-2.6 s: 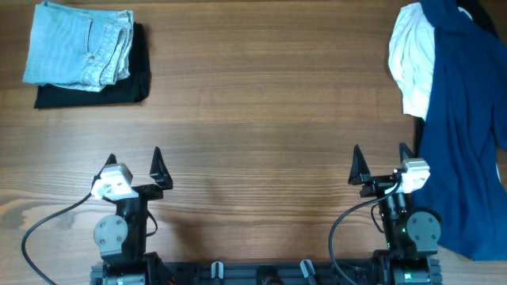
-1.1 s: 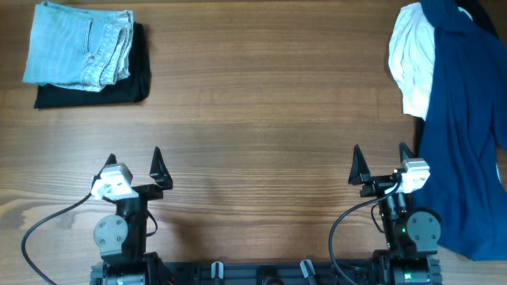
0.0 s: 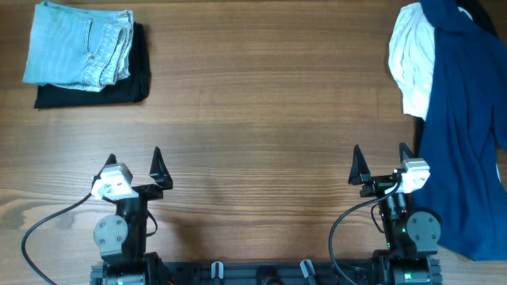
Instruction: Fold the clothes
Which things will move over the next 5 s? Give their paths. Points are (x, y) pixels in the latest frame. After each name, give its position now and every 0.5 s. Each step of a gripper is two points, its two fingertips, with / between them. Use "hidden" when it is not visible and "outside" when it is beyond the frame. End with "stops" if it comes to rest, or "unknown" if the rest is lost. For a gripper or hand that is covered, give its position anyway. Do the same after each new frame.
blue t-shirt: (466, 135) (466, 135) (466, 135) (466, 135) (466, 135) (466, 135) (466, 135) (466, 135) (466, 135) (464, 133) (415, 129)
robot's left gripper: (115, 155)/(156, 149) (115, 155)/(156, 149) (115, 155)/(156, 149) (115, 155)/(156, 149) (117, 152)/(159, 148) (128, 127)/(169, 130) (148, 83)/(186, 84) (165, 91)/(200, 92) (174, 86)/(208, 89) stops
robot's right gripper: (358, 147)/(399, 144) (358, 147)/(399, 144) (358, 147)/(399, 144) (358, 147)/(399, 144) (361, 145)/(403, 142) (359, 113)/(407, 98) (331, 46)/(368, 33) (456, 41)/(492, 61) (477, 100)/(494, 117) (481, 107)/(482, 108) (380, 48)/(381, 48)

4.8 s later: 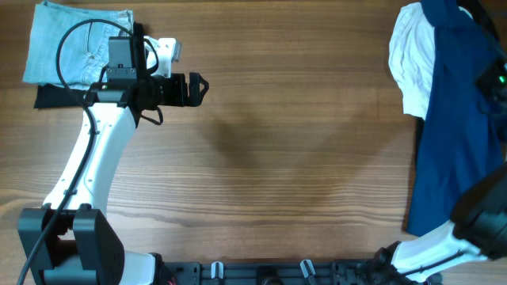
blue t-shirt: (461, 131) (347, 126) (301, 124) (301, 124) (299, 129) (295, 136) (292, 142) (292, 142) (292, 142) (281, 137) (273, 132)
robot's left gripper: (173, 83)/(207, 86) (145, 91)/(179, 87) (174, 85)/(209, 88) (172, 84)/(208, 87) (130, 85)/(166, 79) (71, 101)/(105, 84) (215, 80)/(250, 98) (239, 111)/(262, 133) (239, 115)/(246, 122) (212, 62)/(212, 62) (149, 23)/(149, 23)
robot's right gripper: (479, 70)/(480, 71) (246, 82)/(266, 76) (311, 65)/(335, 64) (271, 68)/(286, 64) (247, 21)/(247, 21) (176, 105)/(204, 84) (338, 56)/(374, 61) (339, 54)/(375, 59) (339, 54)/(375, 58) (341, 57)/(373, 61) (339, 100)/(367, 105)

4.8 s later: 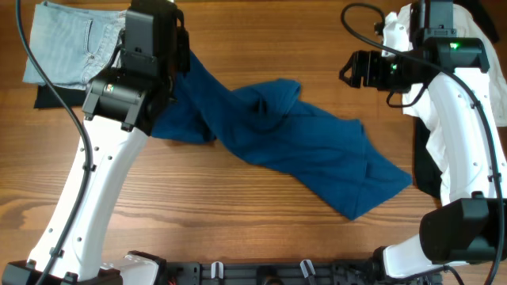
blue t-shirt: (274, 133) (271, 132) (269, 130) (269, 122) (272, 97) (276, 73) (272, 91) (279, 62) hidden (337, 83) (270, 131)
robot's left gripper: (161, 30)/(161, 30) (131, 25)/(131, 25) (132, 30)/(132, 30) (132, 33)/(132, 33) (130, 34)/(130, 34) (57, 13)/(57, 13) outside outside outside outside outside
robot's right gripper: (341, 77)/(371, 81) (339, 118)/(367, 123) (346, 125)/(363, 130) (349, 122)/(357, 125) (362, 88)/(362, 88) (479, 4)/(480, 4) outside outside outside outside (411, 4)/(439, 9)

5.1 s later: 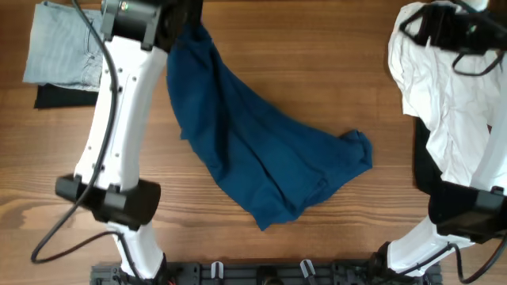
blue t-shirt: (253, 142) (246, 138) (246, 138) (246, 138) (275, 79) (268, 81) (249, 63) (255, 29) (262, 53) (263, 95) (263, 103)
robot's left gripper: outside (155, 4)/(155, 4) (156, 6)/(157, 6) (157, 6)/(157, 6) outside outside outside outside (138, 52)/(138, 52) (142, 140)/(142, 140) (158, 111)/(158, 111)
robot's right gripper: (399, 28)/(427, 34) (310, 142)/(328, 141) (309, 175)/(325, 174) (309, 180)/(313, 180) (401, 11)/(401, 11) outside outside outside (419, 32)/(419, 32) (404, 145)/(405, 145) (395, 135)/(395, 135)

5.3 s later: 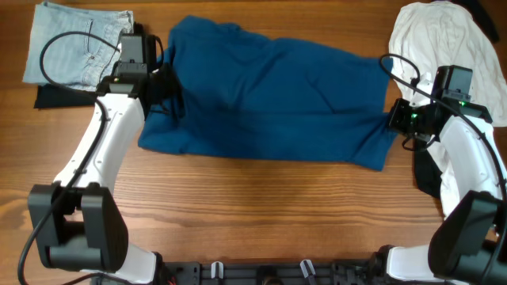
robot's left gripper: (166, 84)/(166, 84) (149, 87)/(186, 76) (169, 14)/(203, 14) (180, 33)/(206, 34) (184, 69)/(184, 69) (178, 30)/(204, 33) (204, 42)/(216, 49) (188, 32)/(215, 38) (170, 48)/(197, 46) (197, 58)/(198, 58) (175, 36)/(175, 36)
robot's right gripper: (389, 121)/(389, 121) (376, 107)/(408, 120) (375, 67)/(412, 67) (374, 68)/(411, 69) (374, 68)/(411, 69) (374, 66)/(411, 67) (374, 66)/(411, 67) (374, 63)/(410, 64) stops

